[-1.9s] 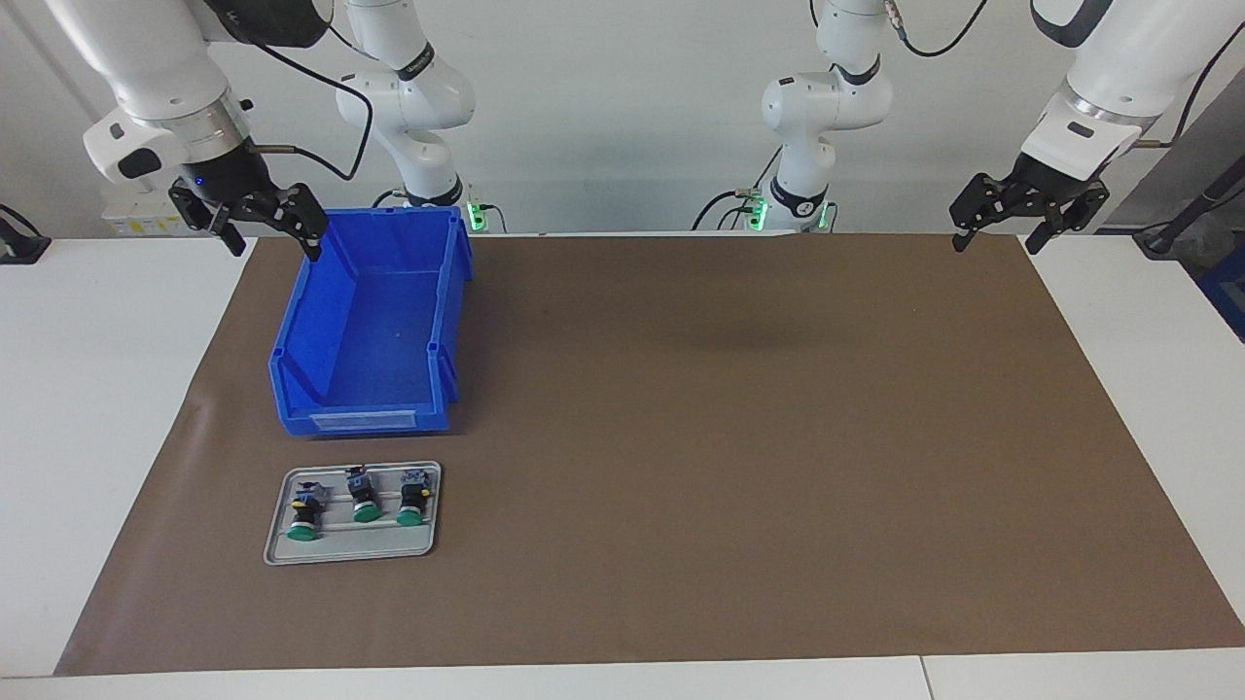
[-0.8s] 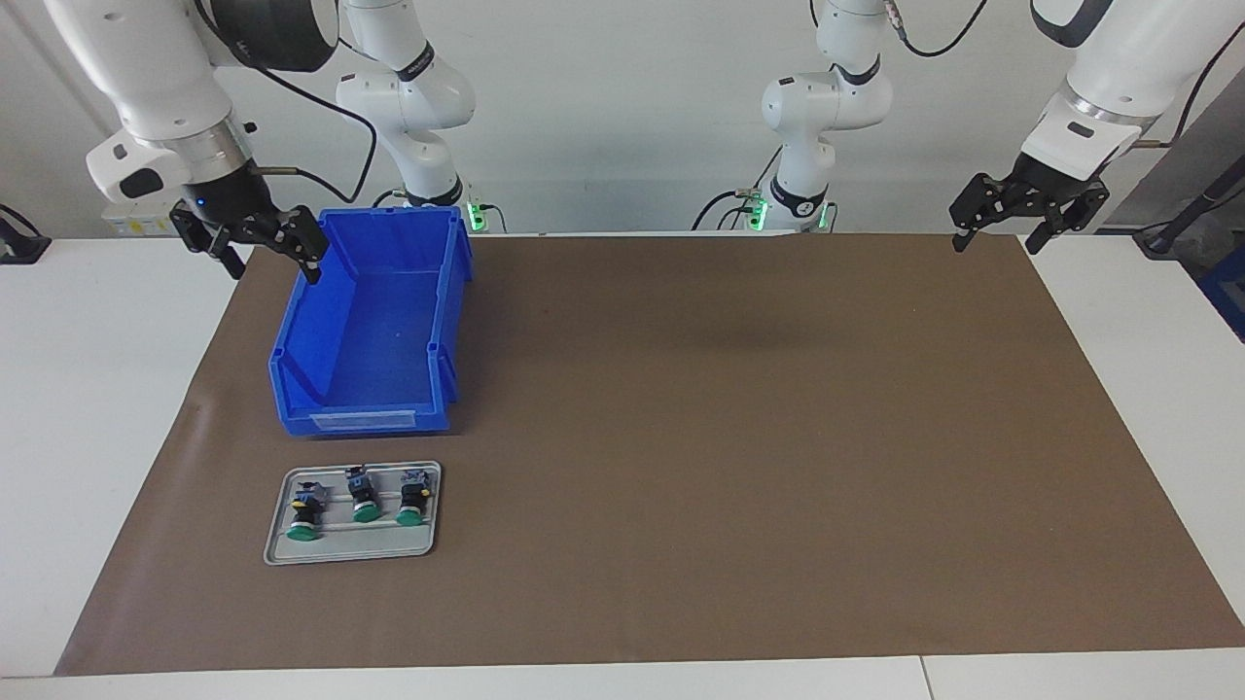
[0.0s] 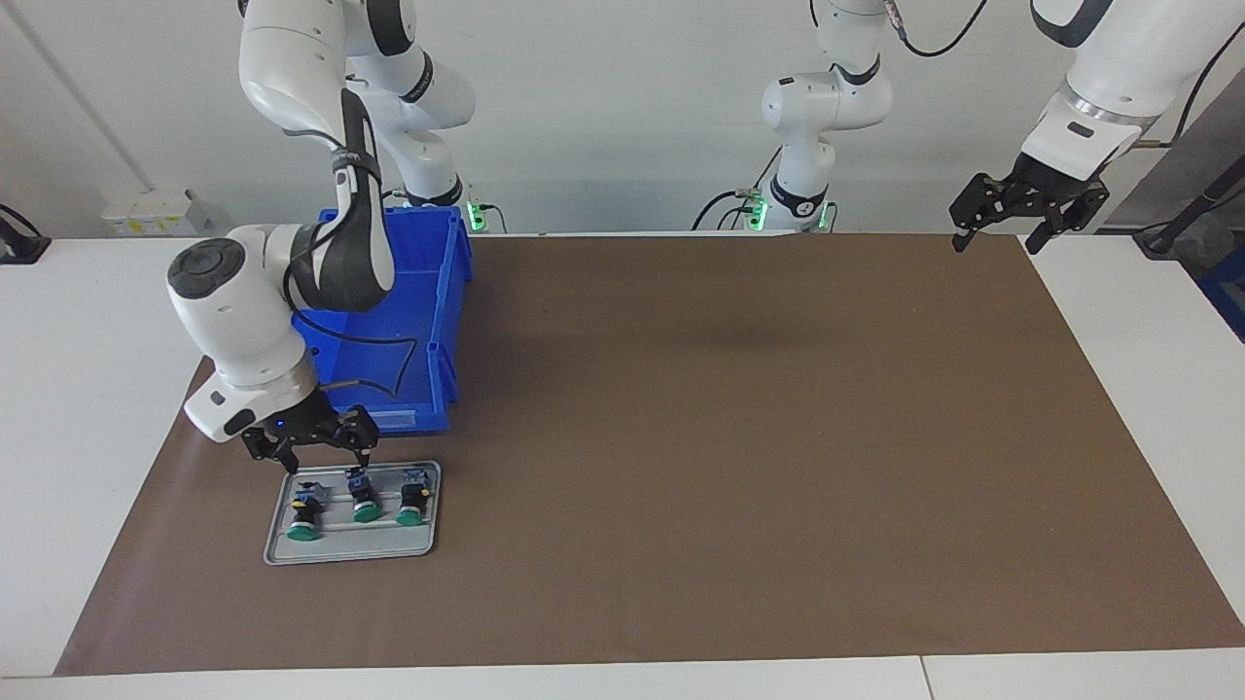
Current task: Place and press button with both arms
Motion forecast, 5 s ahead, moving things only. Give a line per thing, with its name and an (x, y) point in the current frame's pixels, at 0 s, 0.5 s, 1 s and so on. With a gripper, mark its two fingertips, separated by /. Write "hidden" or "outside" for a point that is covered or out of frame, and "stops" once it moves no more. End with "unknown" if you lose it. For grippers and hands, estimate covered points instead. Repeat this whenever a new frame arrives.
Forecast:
green-capped push button: (362, 494) (362, 494) (360, 495) (358, 496) (351, 495) (376, 487) (517, 432) (641, 384) (691, 373) (692, 379) (691, 383)
robot's right gripper: (297, 468)/(363, 462) (323, 493)/(384, 480) (333, 496)/(388, 483) (346, 497)/(369, 492) (325, 484)/(347, 485) (380, 472)/(393, 486) (541, 426)/(546, 444) (649, 372)/(649, 388) (694, 368)/(695, 381) (692, 375)/(694, 388) (691, 365)/(699, 395)

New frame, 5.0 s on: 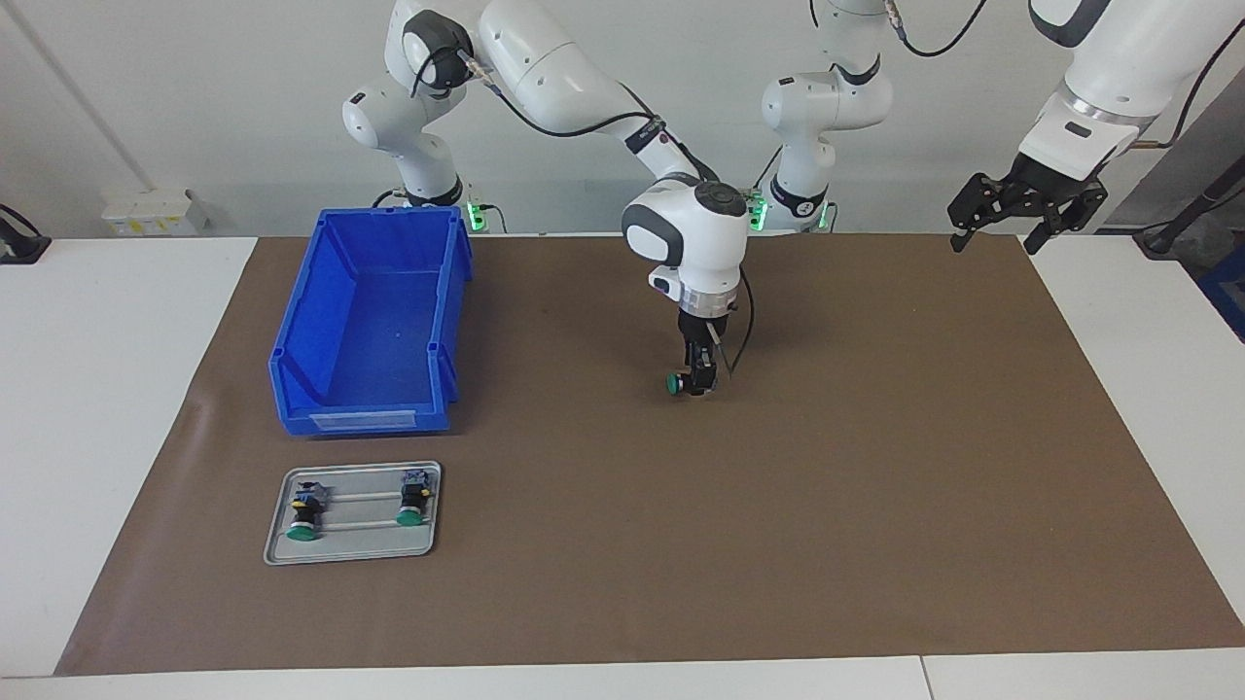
robot's left gripper: (961, 244)/(1030, 246) (932, 257)/(1004, 269) (846, 263)/(903, 298) (764, 294)/(797, 339) (703, 317)/(724, 361) (676, 340)/(692, 382) (664, 356)/(682, 398) (655, 360)/(672, 398) (658, 362)/(674, 398) (664, 374)/(673, 392) (680, 377)/(690, 394)
robot's right gripper: (691, 367)/(697, 394) (668, 368)/(691, 403) (530, 386)/(567, 422) (355, 363)/(408, 391) (233, 285)/(301, 301) (215, 237)/(285, 249) (226, 249)/(296, 259) stops

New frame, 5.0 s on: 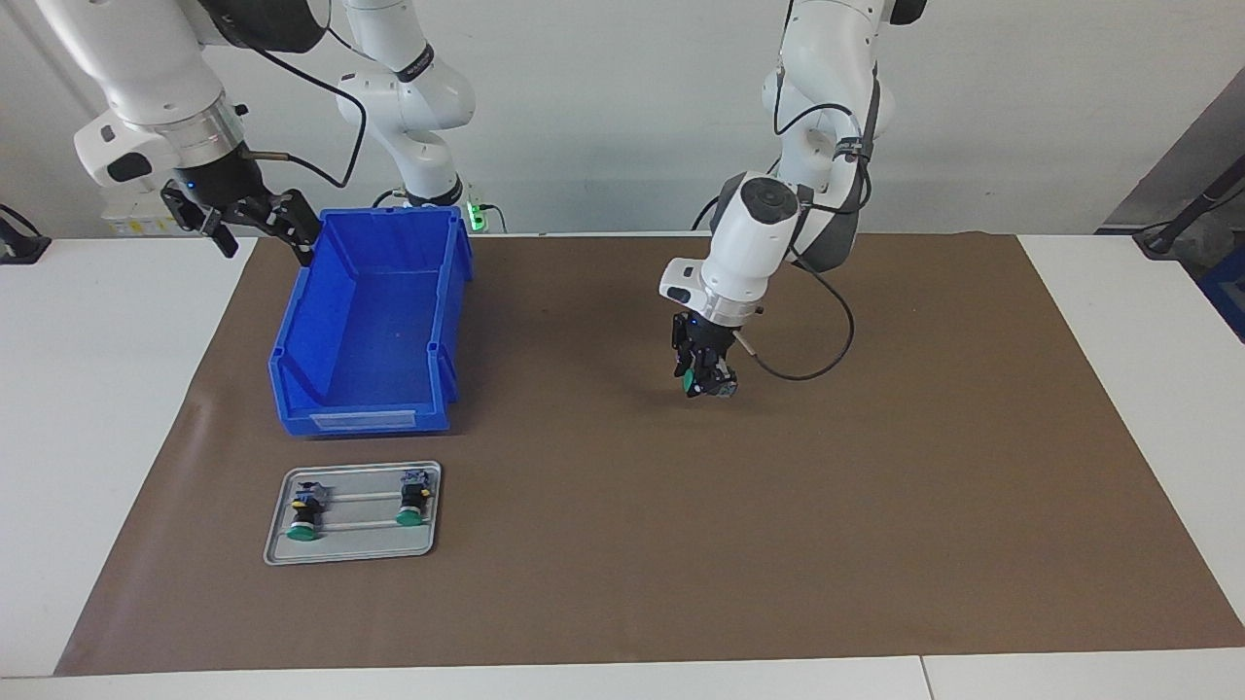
green-capped push button: (710, 383) (742, 389) (770, 393) (766, 390) (750, 383) stops
robot's left gripper: (680, 377)/(691, 394) (709, 384)/(724, 403) (756, 386)/(772, 405) (754, 377)/(767, 397) (738, 364)/(749, 383) (741, 365)/(752, 384) (744, 366)/(757, 386) (751, 368)/(767, 392) (775, 348)/(794, 373) (796, 344)/(817, 368) (801, 351)/(821, 368)

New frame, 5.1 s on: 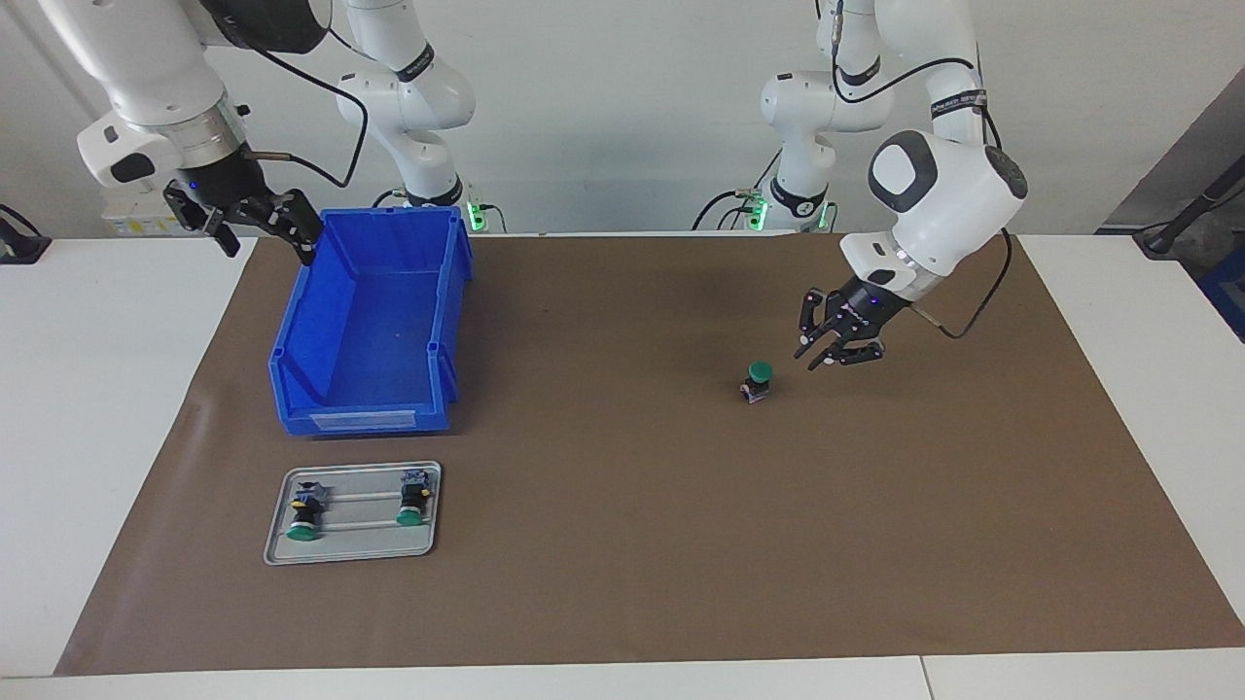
robot's left gripper: (799, 355)/(813, 367) (779, 361)/(780, 361) (770, 365)/(770, 365) (755, 369)/(756, 369) (759, 366)/(760, 366) (784, 350)/(784, 350) (828, 347)/(837, 352) (848, 335)/(903, 347) (887, 318)/(949, 320) (930, 280)/(999, 280) (935, 265)/(1005, 264)
robot's right gripper: (237, 251)/(308, 260) (237, 251)/(307, 260) (237, 250)/(307, 259) (237, 250)/(307, 259) (237, 250)/(307, 259) (236, 250)/(307, 259) (236, 250)/(307, 259) (236, 250)/(307, 258) (236, 250)/(307, 258) (236, 250)/(307, 259) (343, 277)/(412, 282)

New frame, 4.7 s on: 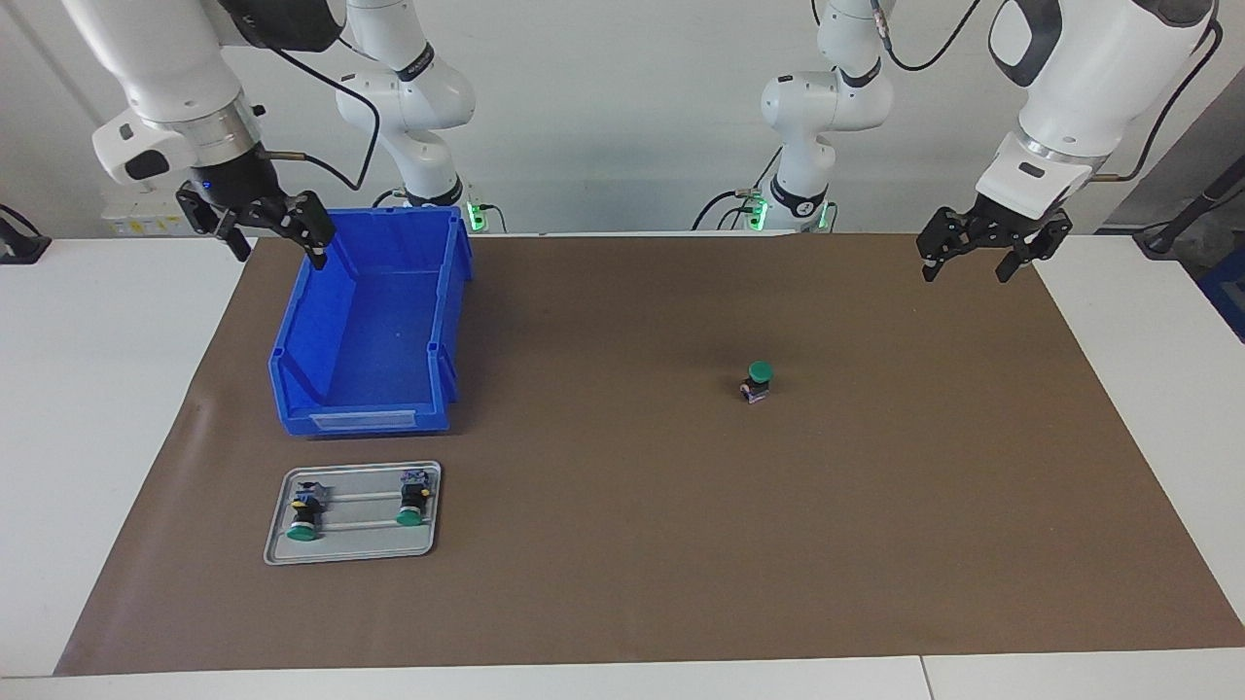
green-capped push button: (757, 381) (757, 381) (757, 381) (757, 381) (757, 381) (757, 381) (757, 381) (757, 381) (751, 388) (685, 401) (553, 405)
robot's right gripper: (251, 257)/(322, 265) (448, 308)/(514, 311) (633, 359)/(694, 353) (726, 360)/(779, 344) (739, 373)/(785, 353) (735, 387)/(780, 365) (740, 386)/(779, 367) (748, 385)/(773, 373) (749, 388)/(769, 379) (685, 396)/(712, 390) (545, 413)/(577, 412)

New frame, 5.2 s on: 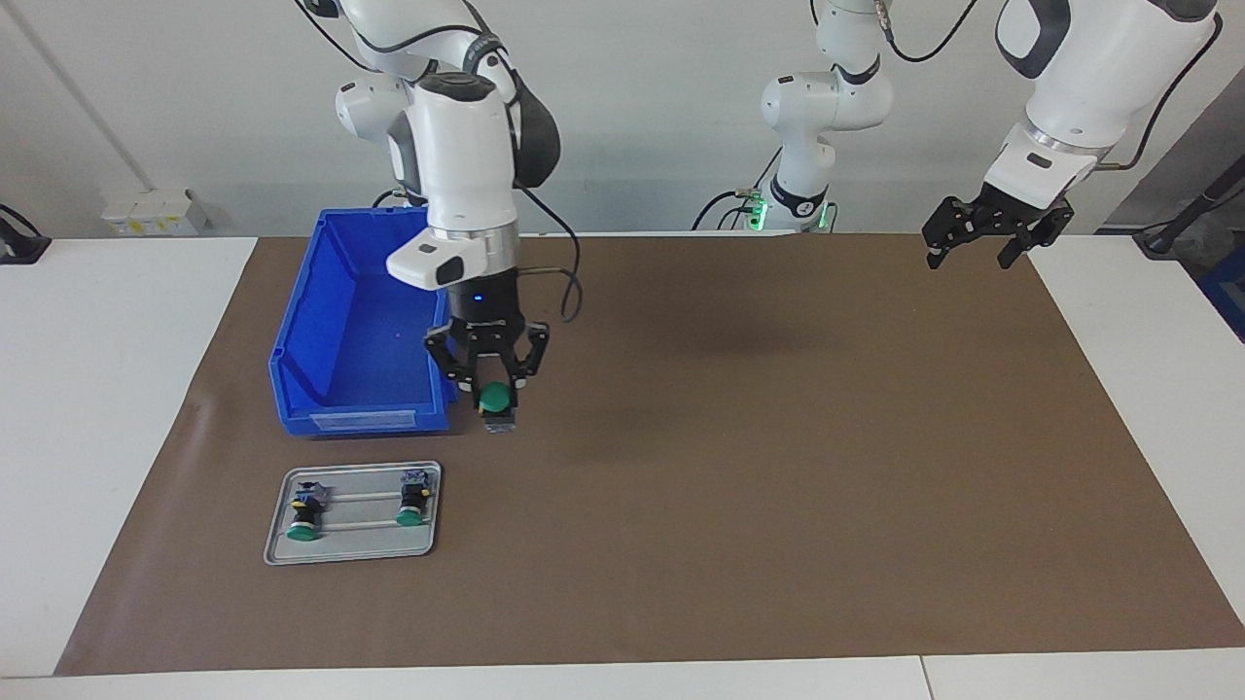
green-capped push button: (496, 404) (361, 364) (364, 354) (374, 351) (382, 353) stops
robot's right gripper: (482, 406)/(514, 404) (339, 366)/(370, 363) (348, 358)/(374, 355) (356, 357)/(381, 354) (362, 355)/(389, 352) (347, 350)/(400, 345) (327, 340)/(384, 337) (275, 311)/(340, 314) (224, 249)/(294, 255) (225, 250)/(296, 256) (236, 251)/(308, 257)

